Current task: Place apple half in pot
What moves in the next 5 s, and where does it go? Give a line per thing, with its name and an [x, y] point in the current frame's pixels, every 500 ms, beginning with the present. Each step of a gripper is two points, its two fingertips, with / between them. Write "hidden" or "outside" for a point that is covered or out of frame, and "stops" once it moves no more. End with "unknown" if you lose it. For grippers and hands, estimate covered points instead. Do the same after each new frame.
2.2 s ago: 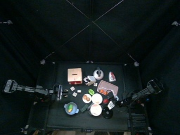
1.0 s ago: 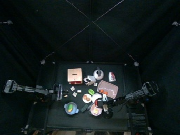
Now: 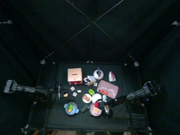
red apple half: [97, 105] [96, 101] [97, 99] [97, 101] [97, 104] [97, 107] [97, 109] [97, 110] [97, 108] stops
robot's right gripper: [98, 109]/[97, 103] [95, 104]/[96, 97] [96, 100]/[98, 95] [100, 104]/[98, 98] [99, 108]/[96, 102] [99, 112]/[95, 107] [99, 112]/[95, 108] [99, 113]/[95, 109] [98, 111]/[94, 106] stops

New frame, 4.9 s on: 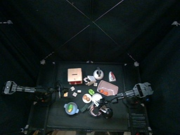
red apple half: [96, 107] [95, 109] [95, 110] [95, 110] [95, 111] [95, 111] [95, 111] [96, 111] stops
robot's right gripper: [98, 111]/[93, 107] [98, 113]/[94, 109] [98, 113]/[93, 110] [98, 114]/[93, 110] [98, 114]/[93, 111] [98, 114]/[93, 110] [98, 114]/[93, 111] [98, 114]/[93, 111] [98, 113]/[92, 109] [97, 113]/[92, 108] [98, 113]/[94, 108]

